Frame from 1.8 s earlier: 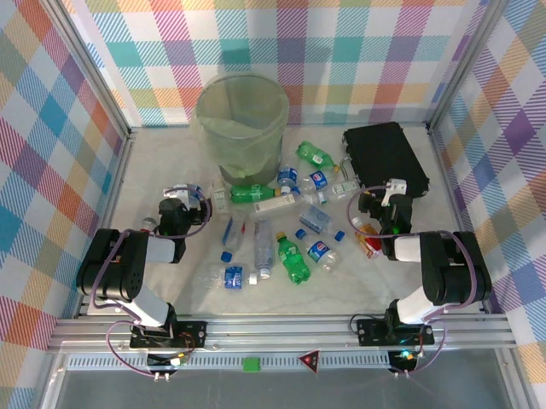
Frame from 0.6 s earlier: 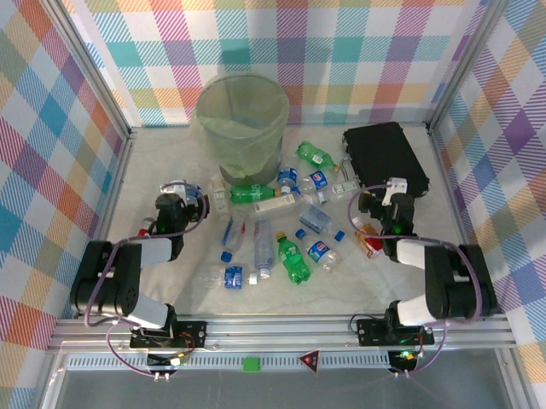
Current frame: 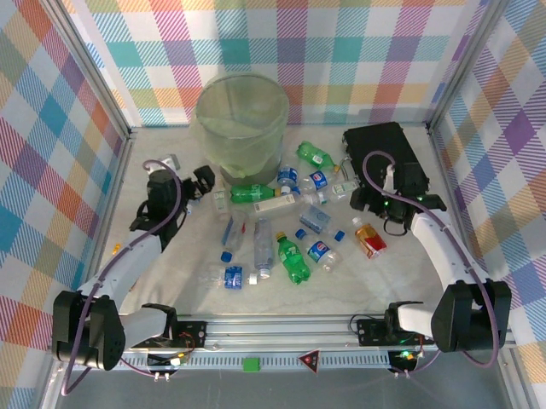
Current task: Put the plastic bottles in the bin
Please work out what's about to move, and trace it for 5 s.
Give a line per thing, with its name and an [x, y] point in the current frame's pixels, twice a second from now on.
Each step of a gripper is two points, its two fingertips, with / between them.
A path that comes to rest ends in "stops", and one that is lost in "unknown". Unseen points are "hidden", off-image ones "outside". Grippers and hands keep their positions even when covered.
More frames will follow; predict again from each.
amber drink bottle with red label: [369, 238] [369, 238] [367, 238] [350, 213] [311, 150] [282, 107] hidden hidden hidden hidden hidden
robot's left gripper: [181, 181]/[206, 170] [221, 204]/[247, 196] [220, 200]/[246, 192] [213, 196]/[239, 187] [194, 193]/[222, 182] [173, 211]/[200, 196] [175, 214]/[200, 200] [174, 205]/[198, 190] [173, 188]/[198, 174] [176, 191]/[201, 178] [181, 199]/[206, 187]
robot's right gripper: [356, 201]/[382, 209] [354, 235]/[382, 243] [353, 240]/[380, 244] [359, 238]/[374, 240] [336, 172]/[349, 175] [257, 97]/[269, 97] [241, 111]/[257, 109] [234, 104]/[261, 98] [259, 120]/[286, 111] [283, 183]/[309, 175] [291, 202]/[317, 199]

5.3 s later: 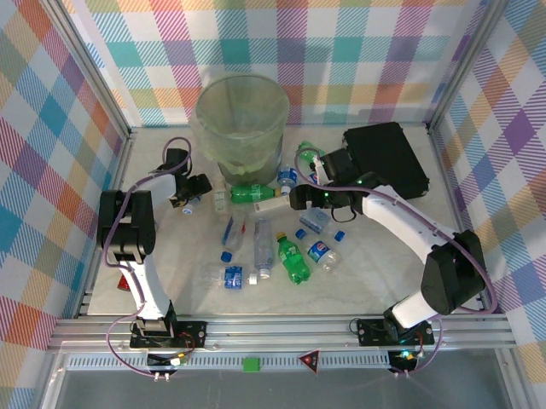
clear bottle with blue label and white cap: [194, 190] [190, 188] [172, 161] [187, 132] [226, 111] [241, 102] [245, 111] hidden hidden hidden hidden
robot's left gripper: [183, 199]/[204, 188] [182, 200]/[200, 191] [158, 168]/[178, 157] [185, 121]/[205, 113] [224, 116]/[244, 111] [236, 104]/[255, 99] [237, 121]/[258, 116] [229, 116]/[257, 110] [194, 136]/[225, 130] [177, 151]/[210, 143] [176, 194]/[203, 180]
robot's right gripper: [294, 201]/[321, 198] [297, 200]/[324, 198] [288, 199]/[313, 197] [298, 196]/[321, 196] [306, 200]/[331, 201] [310, 202]/[336, 203] [317, 205]/[344, 205] [319, 206]/[347, 205] [318, 207]/[346, 207] [306, 214]/[331, 209] [302, 220]/[325, 212]

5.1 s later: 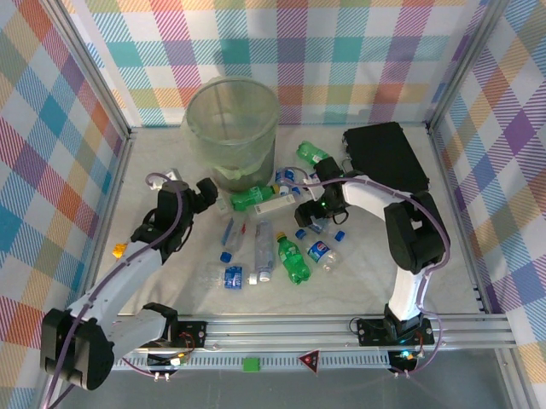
clear bottle with pale blue label and blue cap: [320, 222] [320, 222] [316, 189] [309, 141] [271, 106] [240, 97] [230, 122] [234, 129] stops
robot's left gripper: [181, 198]/[207, 184] [196, 200]/[219, 185] [195, 200]/[219, 185] [184, 210]/[206, 193] [192, 214]/[213, 198] [194, 222]/[215, 206] [189, 216]/[211, 203] [192, 220]/[215, 206] [205, 211]/[228, 198] [210, 207]/[234, 194] [208, 210]/[231, 198]
robot's right gripper: [302, 222]/[324, 213] [308, 221]/[321, 215] [308, 195]/[320, 190] [296, 136]/[308, 133] [256, 98]/[268, 97] [227, 86]/[239, 83] [214, 111]/[237, 103] [220, 98]/[245, 86] [261, 142]/[289, 129] [290, 197]/[318, 191] [285, 199]/[313, 194]

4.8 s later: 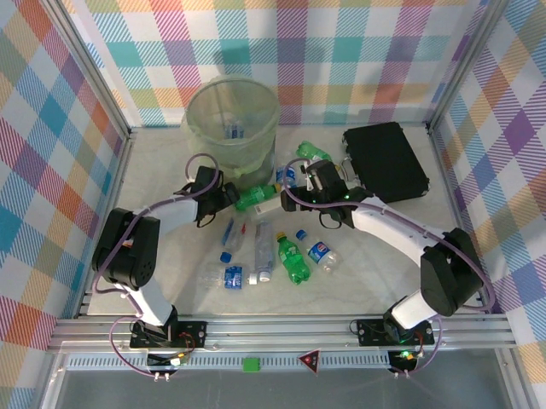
small clear bottle with white and green label: [218, 198] [217, 198] [208, 196] [183, 176] [183, 109] [226, 102] hidden hidden hidden hidden hidden
robot's left gripper: [207, 207]/[231, 195] [207, 211]/[226, 201] [202, 210]/[216, 202] [173, 185]/[188, 176] [179, 123]/[197, 118] [221, 113]/[236, 111] [225, 119]/[247, 115] [212, 115]/[240, 108] [187, 175]/[215, 165] [213, 230]/[242, 224] [220, 235]/[248, 235]
robot's right gripper: [286, 198]/[314, 193] [284, 197]/[312, 192] [284, 196]/[311, 192] [284, 196]/[311, 192] [284, 199]/[312, 194] [291, 198]/[319, 193] [292, 197]/[321, 193] [292, 197]/[321, 193] [293, 201]/[322, 198] [292, 205]/[320, 203] [297, 208]/[325, 206]

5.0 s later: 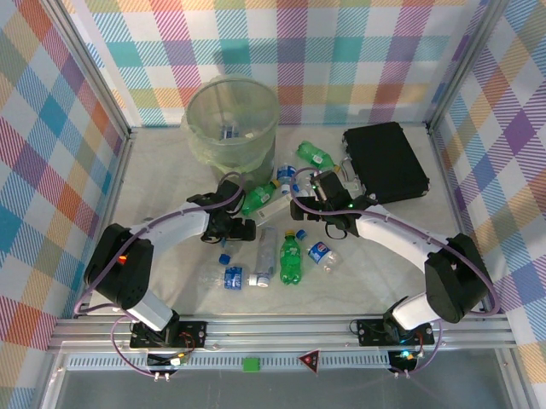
square clear bottle with blue cap and red flower: [232, 239] [232, 239] [229, 239] [197, 200] [188, 151] [210, 104] [225, 120] [228, 133] stops
robot's left gripper: [220, 235]/[248, 235] [224, 236]/[246, 236] [223, 233]/[236, 234] [189, 206]/[203, 203] [164, 137]/[178, 133] [211, 96]/[223, 95] [225, 114]/[240, 110] [216, 105]/[243, 97] [182, 124]/[212, 116] [190, 188]/[215, 175] [207, 202]/[229, 188]
robot's right gripper: [297, 208]/[325, 206] [297, 208]/[326, 206] [297, 208]/[326, 206] [296, 207]/[325, 206] [296, 206]/[325, 204] [300, 205]/[330, 204] [303, 205]/[333, 204] [305, 206]/[335, 204] [309, 202]/[338, 195] [313, 180]/[341, 175] [317, 183]/[344, 181]

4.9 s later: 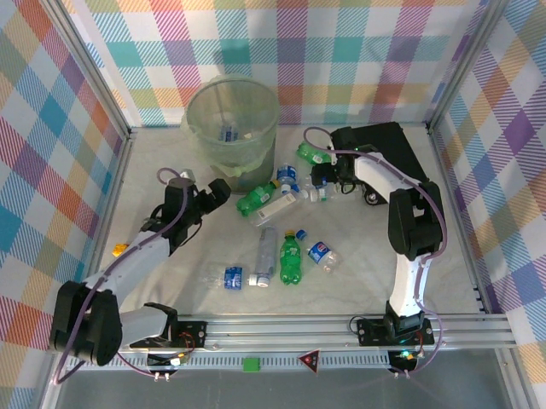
clear bottle with green neck band and white cap: [337, 193] [336, 200] [335, 203] [331, 189] [327, 174] [293, 142] [253, 110] [241, 113] [243, 130] hidden hidden
robot's left gripper: [203, 201]/[224, 186] [210, 198]/[232, 183] [210, 196]/[231, 182] [209, 198]/[231, 183] [206, 198]/[229, 184] [204, 204]/[226, 191] [198, 205]/[221, 192] [193, 213]/[217, 201] [193, 219]/[217, 206] [206, 234]/[232, 222] [211, 274]/[241, 263]
robot's right gripper: [318, 181]/[345, 179] [320, 198]/[347, 197] [322, 214]/[348, 213] [325, 214]/[343, 214] [324, 189]/[338, 190] [287, 151]/[298, 152] [237, 118]/[248, 118] [225, 109]/[239, 109] [221, 109]/[246, 105] [259, 130]/[287, 122] [293, 194]/[322, 188]

